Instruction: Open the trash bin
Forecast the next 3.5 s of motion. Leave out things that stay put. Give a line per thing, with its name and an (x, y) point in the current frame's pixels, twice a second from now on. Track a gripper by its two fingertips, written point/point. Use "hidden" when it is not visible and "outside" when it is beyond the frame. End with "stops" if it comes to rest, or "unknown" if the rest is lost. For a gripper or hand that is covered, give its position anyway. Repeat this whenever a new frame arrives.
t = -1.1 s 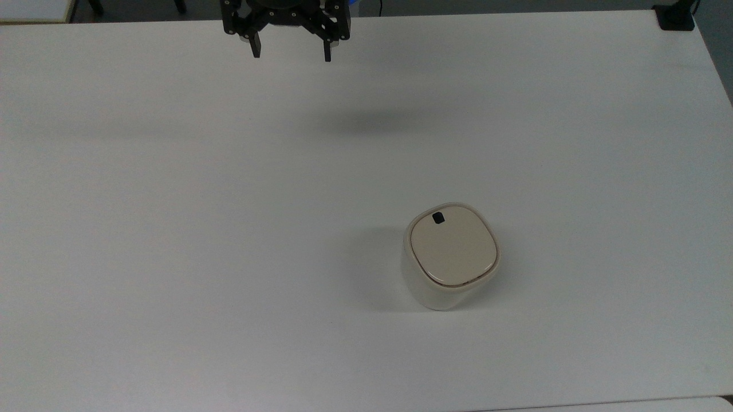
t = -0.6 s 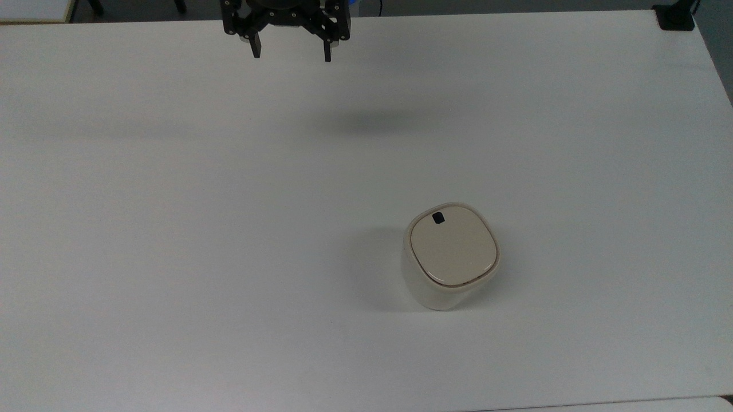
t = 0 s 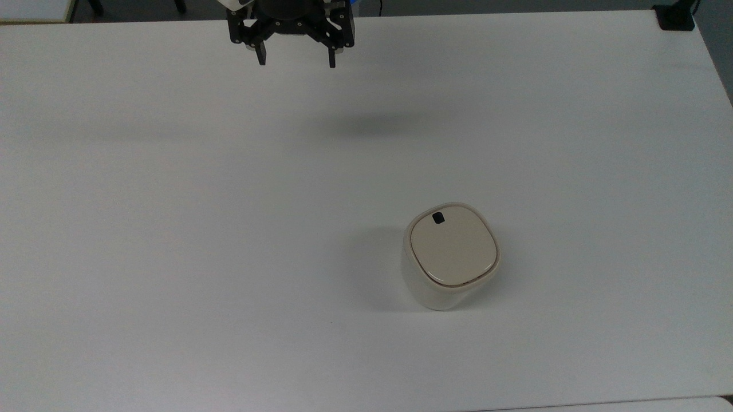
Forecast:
gripper: (266, 60)/(329, 63) (286, 72)/(318, 68) (347, 108)/(347, 108) (413, 189)/(414, 189) (446, 228)/(447, 228) (453, 233)/(453, 233) (429, 192)/(431, 191) (322, 88)/(371, 77)

